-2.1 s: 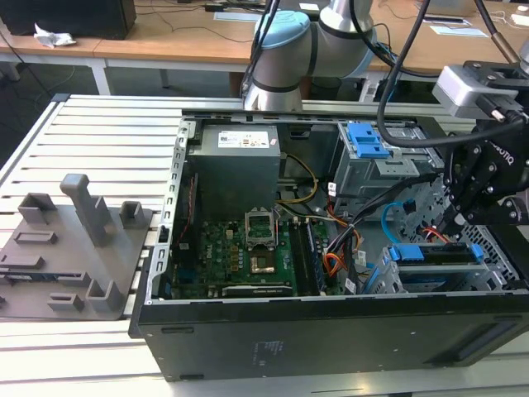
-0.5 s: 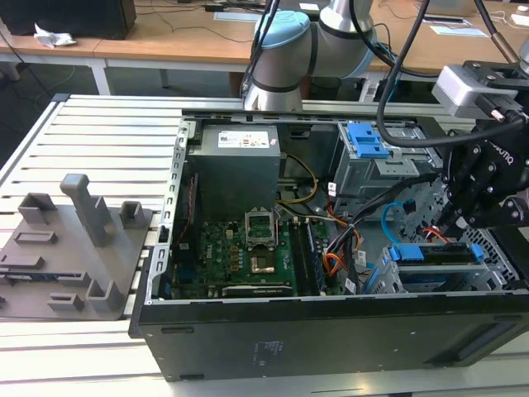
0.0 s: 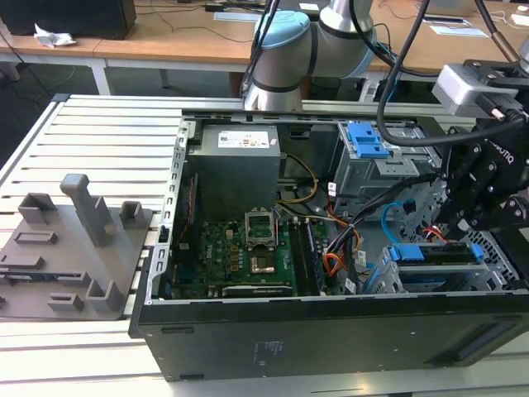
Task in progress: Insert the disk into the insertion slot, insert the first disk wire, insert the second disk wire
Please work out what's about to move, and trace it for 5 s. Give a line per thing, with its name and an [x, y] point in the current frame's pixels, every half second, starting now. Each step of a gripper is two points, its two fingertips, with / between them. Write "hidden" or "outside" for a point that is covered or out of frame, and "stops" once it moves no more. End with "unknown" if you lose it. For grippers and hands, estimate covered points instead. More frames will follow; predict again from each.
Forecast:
gripper: [444, 219]/[452, 233] [446, 215]/[457, 229] [446, 216]/[458, 229] [442, 210]/[454, 223] [441, 206]/[452, 219] [438, 205]/[449, 217] [428, 205]/[438, 218] [420, 201]/[430, 214] [408, 194]/[418, 205] [405, 198]/[415, 210] [404, 203]/[414, 214]

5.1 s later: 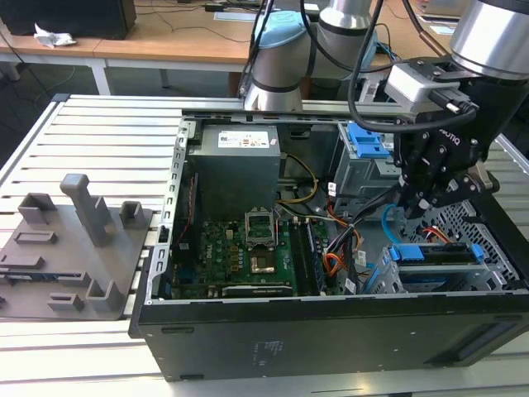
blue SATA cable: [392, 215] [392, 215] [392, 217] [393, 221] [394, 225] [394, 226] [395, 226] [396, 226] stops
gripper: [404, 203]/[414, 214] [407, 207]/[411, 210] [408, 209]/[411, 212] [413, 219]/[417, 223] [417, 230]/[421, 234] stops

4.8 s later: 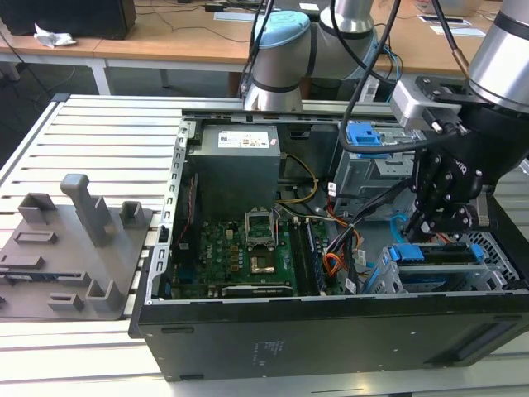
blue SATA cable: [398, 225] [400, 224] [402, 224] [405, 224] [408, 225] [411, 225] [413, 225] stops
gripper: [416, 231]/[418, 235] [416, 231]/[417, 235] [422, 230]/[424, 235] [425, 232]/[427, 236] [428, 233]/[430, 238] [433, 234]/[435, 238] [437, 234]/[439, 238] [439, 235]/[441, 239] [440, 238]/[442, 242] stops

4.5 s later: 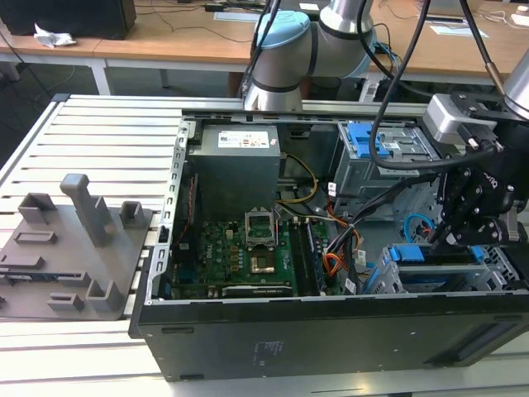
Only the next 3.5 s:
gripper: [440, 241]/[442, 245] [440, 241]/[442, 246] [439, 239]/[443, 248] [447, 228]/[452, 237] [451, 220]/[453, 225] [451, 220]/[451, 221] [450, 220]/[450, 221] [438, 221]/[439, 221]

